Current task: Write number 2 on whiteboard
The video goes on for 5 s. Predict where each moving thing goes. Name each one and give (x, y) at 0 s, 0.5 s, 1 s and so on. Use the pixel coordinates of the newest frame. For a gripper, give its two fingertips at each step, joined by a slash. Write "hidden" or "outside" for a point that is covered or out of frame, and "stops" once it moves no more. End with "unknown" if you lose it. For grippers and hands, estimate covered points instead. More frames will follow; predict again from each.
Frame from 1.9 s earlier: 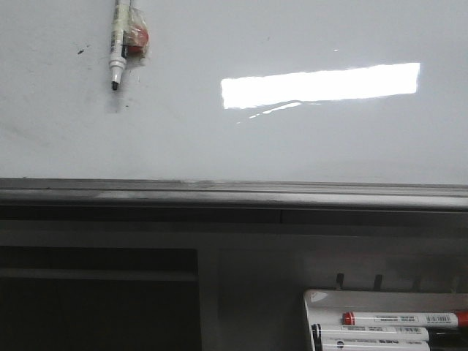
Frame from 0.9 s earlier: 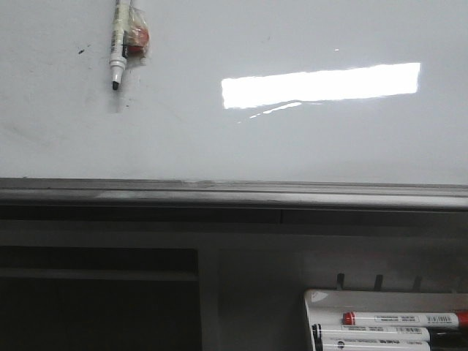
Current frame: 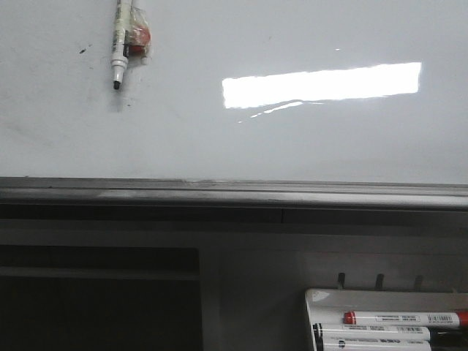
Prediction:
black marker with taped red magnet: (124, 38) (124, 38) (130, 35) (127, 18) hidden hidden hidden hidden hidden (260, 9) (306, 16)
black robot gripper: outside (99, 59)/(143, 50) (112, 64)/(143, 59) (109, 50)/(134, 45) outside outside outside outside outside outside outside

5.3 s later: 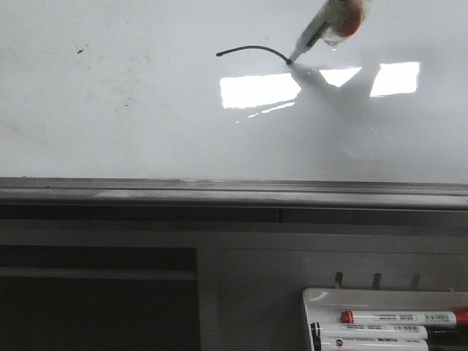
black marker with taped red magnet: (333, 20) (387, 45) (441, 70) (448, 24) hidden hidden hidden hidden (94, 11) (98, 15) (110, 32)
black robot gripper: outside outside (450, 31)/(465, 44) outside outside outside outside outside (105, 12)/(124, 4) (103, 25)/(122, 16) (105, 58)/(127, 49)

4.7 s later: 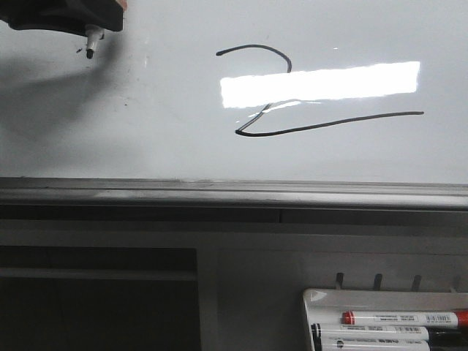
black marker with taped red magnet: (101, 18) (114, 38) (117, 44) (112, 39) stops
black robot gripper: (101, 34)/(121, 23) (108, 67)/(131, 59) (113, 73)/(140, 64) (112, 73)/(157, 56) (104, 68)/(162, 47) (84, 55)/(145, 34) outside outside outside outside outside

